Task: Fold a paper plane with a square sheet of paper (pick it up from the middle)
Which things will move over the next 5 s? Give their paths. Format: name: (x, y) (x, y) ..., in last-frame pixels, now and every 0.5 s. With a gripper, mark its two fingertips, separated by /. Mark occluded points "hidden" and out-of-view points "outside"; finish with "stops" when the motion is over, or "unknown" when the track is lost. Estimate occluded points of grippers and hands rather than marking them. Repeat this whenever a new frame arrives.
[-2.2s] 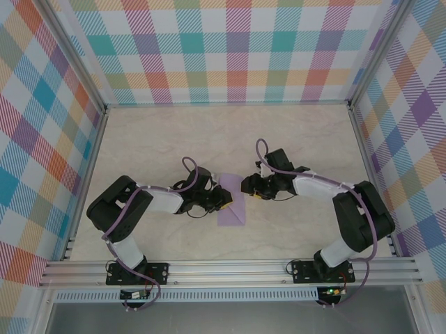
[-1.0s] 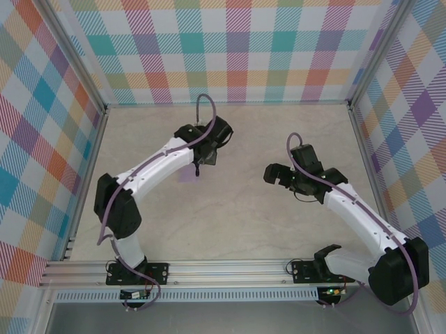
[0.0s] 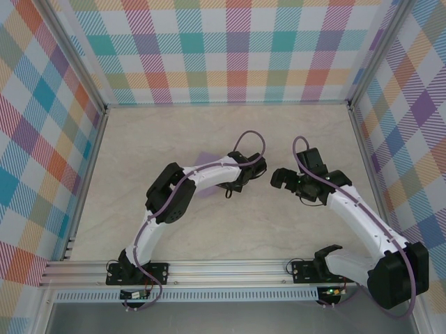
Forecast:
purple folded paper: (208, 175) (215, 178) (226, 182) (231, 184) (235, 185) (235, 186) (234, 189) (238, 194) (243, 197) stops
robot's left gripper: (221, 181)/(224, 182) (225, 186)/(232, 188) (234, 192)/(249, 194) (235, 166)/(259, 164) (190, 176)/(212, 167) (166, 184)/(185, 169) (165, 185)/(185, 170) (168, 186)/(187, 171) (183, 184)/(198, 171) (232, 189)/(239, 186) (236, 191)/(242, 188)
robot's right gripper: (276, 181)/(300, 189) (277, 182)/(300, 192) (275, 182)/(297, 192) (273, 180)/(295, 191) (239, 170)/(258, 176) (202, 176)/(218, 178) (207, 189)/(222, 190) (211, 199)/(226, 197) (226, 212)/(241, 207) (246, 201)/(264, 209) (249, 211)/(262, 219)

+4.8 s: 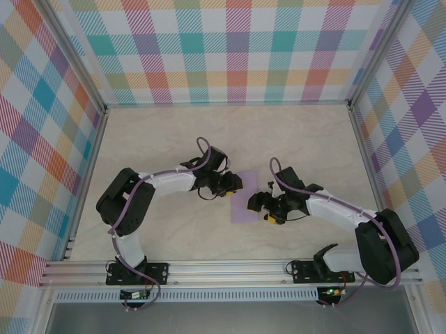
robot's right gripper: (248, 209)/(264, 217) (250, 212)/(258, 217) (252, 215)/(257, 218) (255, 216)/(256, 217) (250, 207)/(250, 207) (242, 201)/(242, 201) (239, 200)/(239, 201) (237, 201)/(237, 201) stops

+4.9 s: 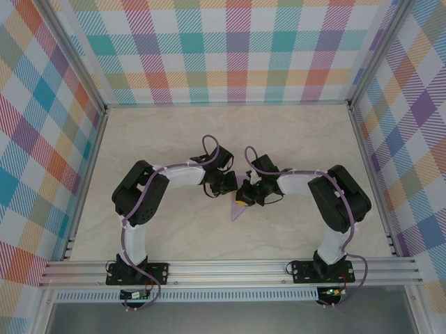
robot's left gripper: (234, 190)/(235, 190) (234, 190)/(235, 190) (229, 189)/(232, 188) (212, 183)/(216, 181) (219, 194)/(221, 192) (233, 205)/(233, 205) (235, 216)/(235, 216) (236, 217)/(236, 217) (240, 214)/(240, 214) (239, 217)/(239, 217) (239, 217)/(239, 217)

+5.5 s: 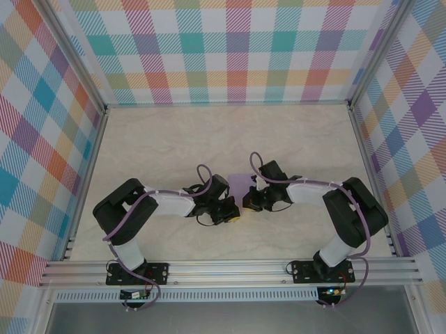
robot's left gripper: (239, 217)/(239, 217) (238, 217)/(238, 217) (237, 218)/(237, 218) (237, 218)/(237, 218) (237, 218)/(237, 218) (237, 218)/(237, 218) (236, 218)/(236, 218) (231, 223)/(231, 223) (236, 210)/(236, 210) (233, 216)/(233, 216) (229, 214)/(229, 214)
robot's right gripper: (242, 207)/(242, 207) (243, 209)/(243, 209) (253, 195)/(253, 195) (248, 195)/(248, 195) (246, 202)/(246, 202) (251, 192)/(251, 192) (240, 205)/(240, 205) stops

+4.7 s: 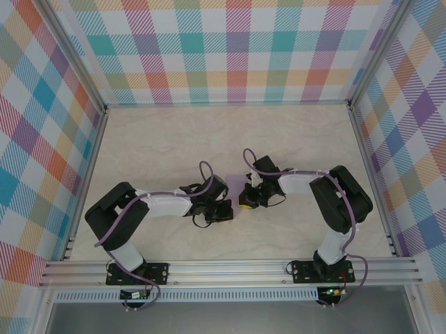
robot's left gripper: (231, 218)/(231, 218) (235, 209)/(235, 209) (238, 211)/(238, 211) (231, 213)/(231, 213) (237, 214)/(237, 214) (243, 215)/(243, 215) (241, 219)/(241, 219) (240, 219)/(240, 219) (240, 214)/(241, 213) (232, 208)/(232, 208) (232, 208)/(232, 208)
robot's right gripper: (240, 205)/(240, 205) (242, 206)/(242, 206) (243, 207)/(243, 207) (235, 210)/(235, 210) (239, 197)/(239, 197) (244, 204)/(244, 204) (244, 208)/(244, 208) (251, 203)/(251, 203) (257, 192)/(261, 195) (253, 197)/(259, 202) (250, 199)/(255, 202)

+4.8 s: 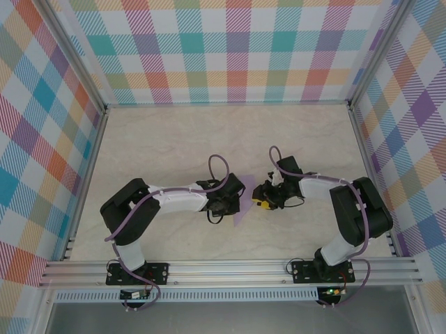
purple folded paper: (242, 196) (242, 196) (242, 196) (246, 184) (246, 178) (247, 183) (246, 191) stops
robot's left gripper: (232, 208)/(232, 208) (232, 208)/(232, 208) (230, 208)/(230, 208) (206, 193)/(221, 189) (186, 184)/(210, 177) (193, 186)/(215, 185) (213, 192)/(230, 200) (225, 197)/(235, 206) (223, 194)/(233, 203) (223, 197)/(234, 205) (230, 204)/(240, 212)
robot's right gripper: (252, 200)/(257, 204) (248, 199)/(253, 203) (245, 202)/(247, 204) (242, 191)/(242, 191) (239, 178)/(239, 178) (240, 184)/(240, 184) (241, 193)/(241, 193) (243, 197)/(243, 197) stops

